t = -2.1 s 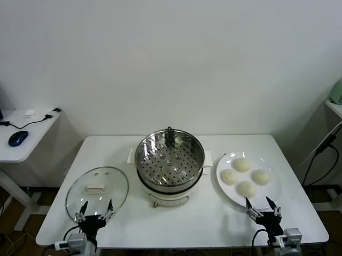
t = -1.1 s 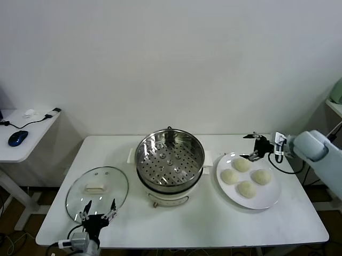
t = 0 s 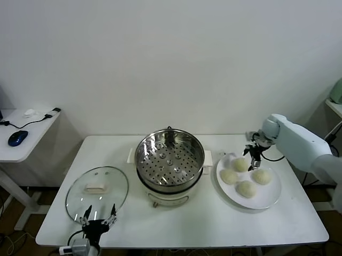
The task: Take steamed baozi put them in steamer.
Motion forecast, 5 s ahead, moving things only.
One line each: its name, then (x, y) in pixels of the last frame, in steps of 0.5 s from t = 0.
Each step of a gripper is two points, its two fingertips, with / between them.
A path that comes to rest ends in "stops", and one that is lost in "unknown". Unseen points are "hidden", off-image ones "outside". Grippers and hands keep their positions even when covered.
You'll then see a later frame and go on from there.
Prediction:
white baozi: (242, 165) (241, 164) (225, 147) (193, 132) (175, 142) (171, 145) stops
robot's right gripper: (245, 156)/(248, 172) (243, 158)/(245, 170) (226, 132)/(231, 144) (176, 130)/(190, 139) (168, 139)/(182, 143) (165, 143)/(179, 147) (164, 133)/(182, 141) (212, 126)/(224, 142) (232, 157)/(236, 175) (234, 168)/(236, 186) (230, 168)/(232, 185)

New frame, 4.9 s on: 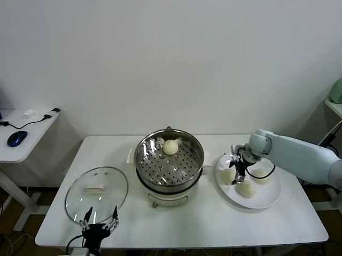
white baozi: (229, 177) (229, 173) (212, 133) (166, 143) (154, 156) (152, 161) stops
white baozi: (246, 189) (246, 189) (246, 189) (246, 189) (246, 189) (246, 189) (246, 189) (246, 189) (246, 189) (246, 188) (240, 173)
robot's left gripper: (93, 207)/(116, 206) (92, 208)/(116, 207) (94, 204)/(118, 203) (95, 203)/(119, 202) (96, 202)/(120, 201) stops
robot's right gripper: (231, 168)/(233, 185) (229, 164)/(232, 178) (204, 123)/(207, 138) (160, 136)/(163, 152) (154, 152)/(155, 167) (154, 148)/(155, 167) (206, 134)/(211, 152) (246, 163)/(252, 181) (249, 177)/(253, 195) (247, 181)/(250, 198) (243, 166)/(247, 180)

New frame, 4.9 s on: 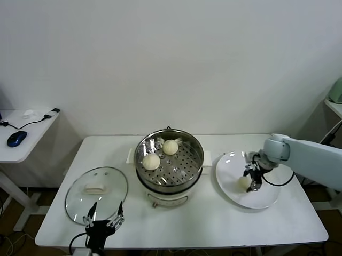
white baozi: (246, 183) (214, 135) (198, 150) (182, 165) (169, 177) stops
white baozi: (261, 177) (261, 177) (261, 177) (261, 177) (261, 177) (261, 177) (261, 177) (261, 177) (261, 175) (249, 161) (207, 137)
robot's right gripper: (245, 174)/(248, 189) (205, 129)/(215, 143) (171, 157)/(188, 164) (162, 175)/(179, 178) (161, 168)/(182, 172) (204, 129)/(220, 143) (257, 150)/(266, 168) (266, 166)/(271, 184) (261, 170)/(264, 185) (250, 152)/(252, 167) (200, 129)/(202, 145)

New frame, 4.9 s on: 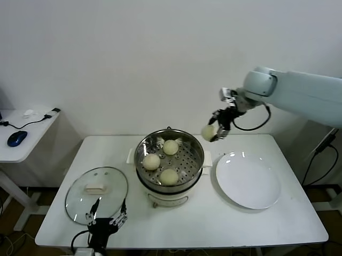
white baozi: (209, 133) (196, 149) (189, 159) stops
robot's left gripper: (99, 199)/(124, 199) (99, 198)/(124, 197) (99, 198)/(124, 197) (98, 197)/(123, 196) (97, 192)/(122, 191) (98, 182)/(122, 183) (89, 181)/(114, 183) (75, 179)/(96, 186) (83, 186)/(94, 195) (86, 178)/(93, 188) (89, 179)/(93, 186)
robot's right gripper: (208, 127)/(210, 143) (191, 144)/(193, 160) (190, 153)/(192, 169) (187, 146)/(188, 165) (205, 103)/(196, 120) (246, 109)/(230, 119) (263, 157)/(244, 161) (262, 176)/(242, 177) (261, 179)/(242, 180) (262, 182)/(242, 183) (260, 182)/(240, 183)

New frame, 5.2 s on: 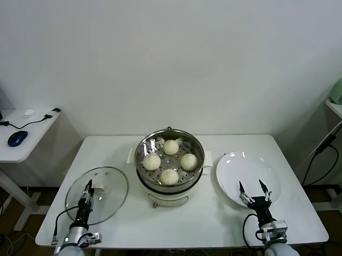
glass lid with white handle: (97, 195) (96, 193) (89, 172) (107, 157) (146, 155) (167, 155) (171, 156) stops
robot's left gripper: (91, 180)/(94, 185) (93, 180)/(93, 181) (75, 161)/(76, 162) (96, 137)/(97, 139) (140, 135)/(140, 136) (164, 134)/(165, 136) (169, 138)/(169, 139) (166, 140)/(166, 141) (167, 140)/(167, 141) (168, 141)/(168, 144) (162, 136)/(167, 148)

